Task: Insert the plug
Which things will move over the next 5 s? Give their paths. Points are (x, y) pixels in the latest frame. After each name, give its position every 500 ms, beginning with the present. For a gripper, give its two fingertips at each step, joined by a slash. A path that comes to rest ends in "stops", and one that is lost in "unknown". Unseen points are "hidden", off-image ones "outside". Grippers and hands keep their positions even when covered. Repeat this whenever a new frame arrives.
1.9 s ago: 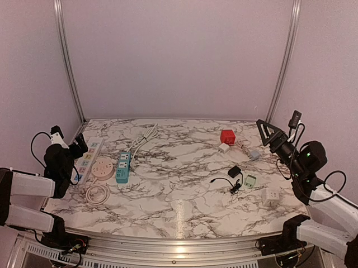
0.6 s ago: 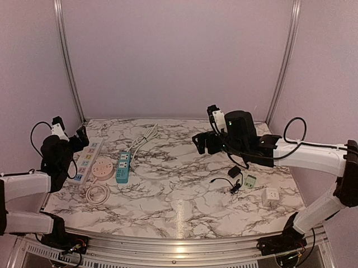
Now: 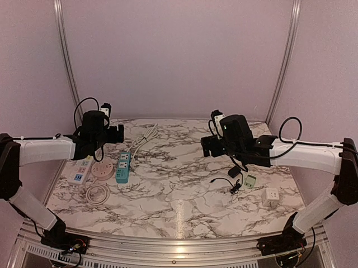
teal power strip: (123, 167) (123, 167) (123, 167) (121, 167) (129, 167) (143, 172) (151, 177) stops
robot's left gripper: (101, 127)/(122, 128) (112, 141)/(131, 144) (116, 148)/(131, 151) (119, 153)/(129, 155) (124, 154)/(133, 154) (146, 159)/(155, 159) (148, 166)/(161, 167) (143, 170)/(164, 175) (117, 183)/(137, 192) (128, 185)/(152, 197) (122, 184)/(145, 197)
robot's right gripper: (202, 142)/(224, 136) (203, 142)/(225, 136) (203, 142)/(226, 136) (203, 142)/(226, 136) (204, 141)/(226, 136) (205, 140)/(228, 135) (206, 140)/(229, 135) (211, 137)/(234, 135) (239, 151)/(259, 155) (259, 171)/(278, 177) (264, 182)/(282, 189)

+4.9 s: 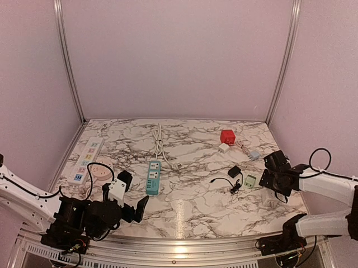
white cube plug adapter: (271, 197) (268, 197) (267, 198) (264, 198) (264, 195) (233, 181) (185, 188) (167, 203) (163, 223) (156, 234) (155, 234)
robot's left gripper: (124, 185)/(148, 197) (112, 183)/(134, 194) (116, 185)/(138, 198) (116, 185)/(138, 198) (116, 185)/(139, 197) (115, 188)/(134, 201) (128, 192)/(140, 212) (144, 209)/(149, 237) (156, 222)/(158, 250) (161, 225)/(161, 253) (162, 233)/(161, 249)
robot's right gripper: (266, 179)/(284, 187) (263, 182)/(275, 187) (255, 183)/(275, 189) (255, 187)/(269, 192) (254, 192)/(264, 195) (232, 182)/(243, 182) (163, 195)/(170, 183) (165, 215)/(165, 199) (158, 232)/(157, 216) (151, 244)/(150, 228) (151, 243)/(150, 227)

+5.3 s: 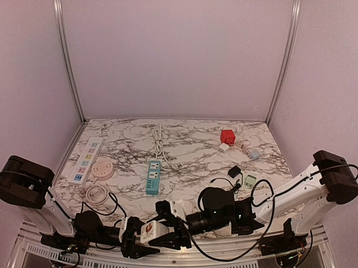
white cube plug adapter: (154, 234) (148, 226) (148, 223) (152, 223) (153, 224) (154, 227) (154, 227) (153, 228) (158, 221) (166, 211) (160, 223)
robot's left gripper: (161, 233)/(160, 249) (153, 222)/(153, 240) (150, 219)/(153, 235) (154, 221)/(158, 236) (154, 221)/(157, 237) (155, 227)/(158, 242) (155, 226)/(158, 242) (155, 229)/(157, 245) (148, 214)/(154, 239) (144, 210)/(151, 237) (151, 217)/(154, 246)
robot's right gripper: (149, 243)/(148, 227) (142, 244)/(142, 218) (143, 242)/(144, 211) (142, 235)/(146, 204) (152, 244)/(153, 216) (152, 243)/(153, 217) (152, 244)/(153, 217) (152, 238)/(152, 225) (158, 233)/(158, 217) (166, 217)/(168, 200) (160, 230)/(160, 213)

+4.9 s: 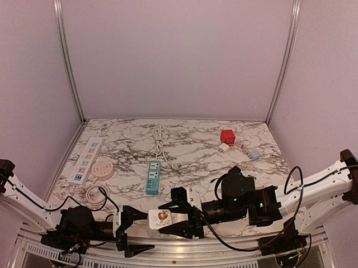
white cube plug adapter: (160, 223) (158, 225) (159, 229) (160, 233) (157, 232) (156, 231) (155, 230) (153, 231) (152, 232) (151, 231) (151, 229)
robot's left gripper: (151, 217)/(154, 246) (150, 217)/(152, 247) (153, 221)/(152, 253) (155, 219)/(156, 250) (157, 223)/(158, 249) (158, 223)/(158, 249) (157, 227)/(158, 245) (156, 228)/(156, 246) (156, 229)/(156, 246) (155, 228)/(156, 246) (155, 224)/(156, 243)
robot's right gripper: (160, 229)/(160, 212) (160, 231)/(159, 214) (166, 232)/(163, 215) (162, 238)/(160, 222) (159, 237)/(158, 221) (158, 238)/(156, 222) (157, 236)/(155, 220) (153, 237)/(152, 222) (152, 238)/(151, 223) (151, 240)/(149, 222) (143, 249)/(139, 219)

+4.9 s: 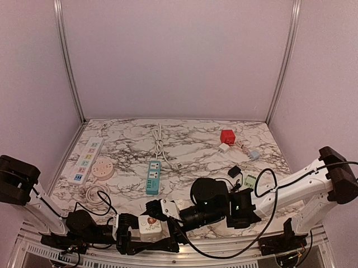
white cube plug adapter: (150, 228) (153, 230) (152, 230) (152, 231) (151, 231) (151, 231) (150, 232) (157, 221) (176, 189) (217, 153) (209, 161)
robot's left gripper: (155, 225)/(156, 244) (156, 228)/(157, 246) (154, 227)/(155, 244) (153, 228)/(155, 245) (153, 227)/(155, 245) (153, 225)/(155, 243) (152, 228)/(153, 246) (144, 211)/(150, 240) (127, 189)/(145, 207) (143, 160)/(163, 166) (150, 162)/(168, 165)
robot's right gripper: (146, 249)/(142, 220) (143, 251)/(139, 221) (146, 251)/(142, 224) (147, 250)/(144, 226) (148, 250)/(145, 225) (150, 252)/(146, 224) (149, 245)/(146, 229) (151, 238)/(149, 221) (165, 198)/(171, 184) (209, 154)/(219, 148) (201, 163)/(212, 157)

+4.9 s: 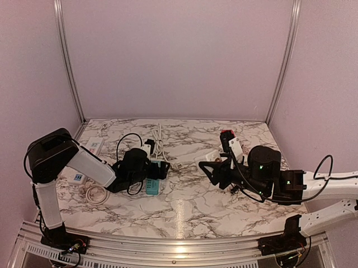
teal power strip: (153, 178) (152, 178) (152, 179) (152, 181) (152, 183) (163, 198) (172, 211) stops
white cube plug adapter: (209, 161) (209, 161) (209, 161) (209, 161) (209, 161) (196, 172) (185, 181) (186, 178) (187, 186) (185, 191) (183, 193)
robot's left gripper: (150, 162)/(168, 165) (144, 168)/(162, 171) (143, 171)/(161, 175) (145, 172)/(160, 175) (149, 178)/(158, 181) (170, 201)/(179, 208) (168, 204)/(179, 213) (158, 209)/(172, 222) (146, 197)/(164, 212) (139, 198)/(157, 213) (139, 199)/(157, 214)
robot's right gripper: (201, 163)/(212, 157) (202, 162)/(212, 157) (202, 162)/(212, 157) (202, 162)/(213, 156) (201, 163)/(212, 157) (180, 176)/(190, 169) (177, 187)/(187, 179) (178, 179)/(189, 172) (179, 186)/(190, 179) (176, 193)/(186, 185) (174, 196)/(184, 187)

